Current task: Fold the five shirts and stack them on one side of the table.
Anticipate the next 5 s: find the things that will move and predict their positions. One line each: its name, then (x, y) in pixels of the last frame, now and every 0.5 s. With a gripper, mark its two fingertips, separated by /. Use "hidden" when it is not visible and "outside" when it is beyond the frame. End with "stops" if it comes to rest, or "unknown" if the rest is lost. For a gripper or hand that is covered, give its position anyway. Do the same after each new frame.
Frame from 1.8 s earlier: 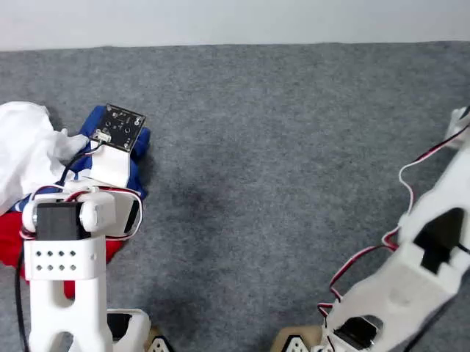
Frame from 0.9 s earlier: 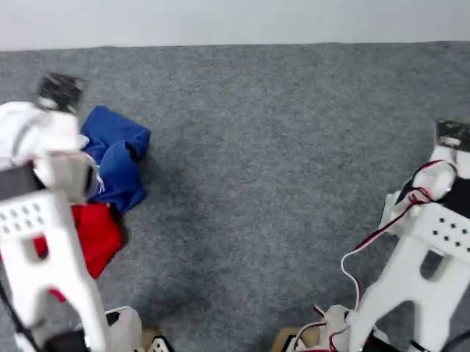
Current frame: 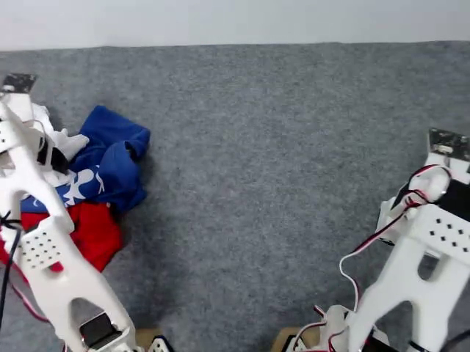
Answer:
white printed T-shirt: (33, 155) (35, 150) (51, 143) (209, 136) (211, 155) (212, 173) (213, 185) (213, 185) (213, 185) (214, 185) (225, 172)
left gripper: (40, 166)/(68, 169) (46, 150)/(53, 150) (84, 110)/(94, 110) (270, 92)/(284, 99) (217, 119)/(229, 125) (164, 146)/(173, 151) (131, 161)/(139, 165) (131, 160)/(139, 164) (131, 160)/(139, 164) (131, 160)/(139, 164) (136, 137)/(145, 142)
right gripper: (398, 235)/(387, 232) (398, 235)/(387, 232) (389, 249)/(377, 246) (389, 262)/(377, 260) (354, 249)/(342, 253) (318, 235)/(308, 247) (281, 216)/(278, 241) (261, 216)/(264, 244) (255, 216)/(260, 245) (265, 222)/(269, 239) (303, 186)/(303, 195)

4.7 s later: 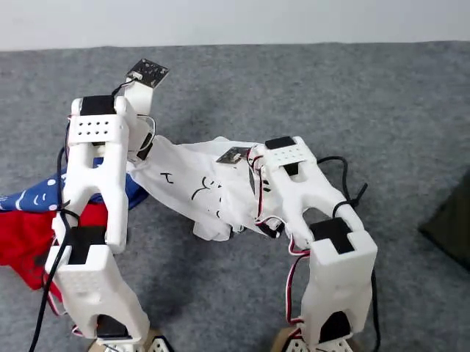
white printed T-shirt: (215, 185) (232, 163) (248, 142) (260, 123) (266, 148) (273, 180) (276, 185) (283, 188) (296, 219) (306, 238) (305, 233)
left gripper: (131, 160)/(139, 164) (140, 121)/(149, 128) (148, 82)/(159, 92) (148, 39)/(158, 54) (154, 84)/(163, 97) (161, 143)/(170, 152) (159, 143)/(168, 152) (151, 123)/(157, 139) (143, 147)/(143, 168) (140, 166)/(140, 187) (145, 160)/(146, 179)
right gripper: (272, 226)/(275, 235) (324, 159)/(322, 169) (377, 93)/(370, 102) (422, 43)/(409, 53) (418, 57)/(407, 66) (410, 77)/(401, 85) (411, 80)/(401, 89) (441, 105)/(431, 115) (469, 158)/(464, 167) outside outside

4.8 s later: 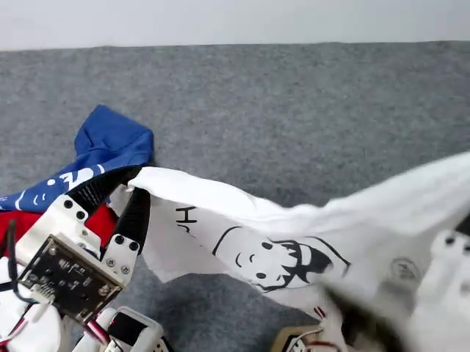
white printed T-shirt: (308, 238) (300, 227) (291, 216) (283, 205) (281, 183) (282, 172) (283, 162) (283, 168) (282, 176) (280, 179) (280, 169)
left gripper: (141, 168)/(141, 188) (150, 147)/(153, 164) (160, 127)/(165, 140) (169, 106)/(177, 115) (178, 88)/(186, 94) (184, 92)/(191, 98) (183, 102)/(190, 108) (173, 108)/(181, 115) (166, 126)/(172, 133) (164, 137)/(169, 143) (166, 108)/(173, 114)
right gripper: outside outside outside (380, 80)/(360, 95) (373, 54)/(360, 62) (361, 33)/(349, 42) (358, 14)/(345, 25) (355, 45)/(344, 54) (347, 76)/(339, 83) (342, 88)/(335, 95) (348, 72)/(341, 79)

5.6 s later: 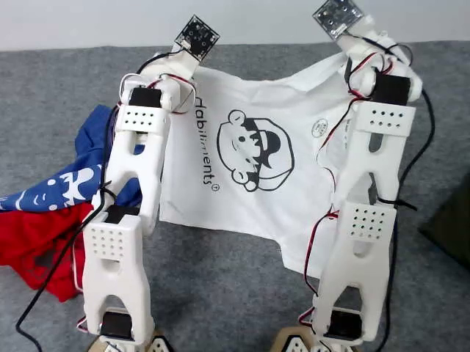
white printed T-shirt: (279, 156) (279, 172) (279, 171) (279, 175) (282, 157) (290, 115) (308, 136) (283, 150) (295, 166) (307, 182) (319, 198)
left gripper: (168, 73)/(176, 80) (170, 141)/(175, 148) (174, 121)/(180, 128) (168, 133)/(174, 141) (164, 101)/(170, 110) (154, 10)/(164, 21) (136, 0)/(146, 10) (82, 5)/(87, 32) (108, 49)/(114, 71) (133, 94)/(142, 110) (159, 138)/(169, 150)
right gripper: (355, 53)/(347, 60) (364, 80)/(356, 87) (364, 81)/(356, 88) (371, 92)/(363, 99) (405, 71)/(396, 79) (463, 37)/(450, 45) outside outside outside outside outside

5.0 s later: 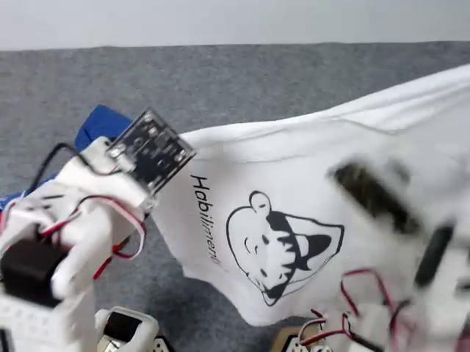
white printed T-shirt: (319, 198) (299, 194) (283, 192) (281, 183) (283, 176) (283, 184) (283, 191) (281, 200) (279, 209) (277, 218) (276, 223)
left gripper: (159, 138)/(169, 150) (175, 152)/(184, 161) (158, 142)/(166, 149) (171, 111)/(179, 119) (186, 93)/(193, 100) (180, 118)/(185, 126) (174, 143)/(177, 151) (167, 163)/(170, 171) (161, 180)/(163, 188) (155, 196)/(157, 205) (154, 207)/(156, 216)
right gripper: outside (422, 64)/(411, 73) (382, 62)/(374, 70) (377, 54)/(369, 62) (392, 51)/(383, 59) (384, 80)/(376, 88) (375, 109)/(368, 117) (367, 150)/(361, 158) (361, 199)/(353, 208) (354, 248)/(346, 257) (350, 270)/(341, 282)

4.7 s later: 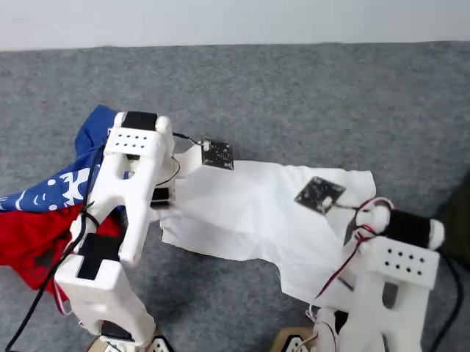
left gripper: (152, 203)/(154, 212) (156, 209)/(158, 219) (160, 215)/(161, 227) (162, 200)/(164, 213) (162, 172)/(168, 186) (169, 172)/(180, 183) (176, 172)/(191, 180) (177, 176)/(189, 183) (177, 180)/(187, 186) stops
right gripper: (351, 268)/(343, 277) (350, 272)/(340, 285) (349, 277)/(337, 294) (362, 258)/(347, 274) (385, 224)/(365, 235) (373, 222)/(353, 229) (361, 220)/(341, 224) (364, 213)/(346, 216) (367, 206)/(351, 208) (372, 195)/(358, 197) (376, 192)/(364, 193)

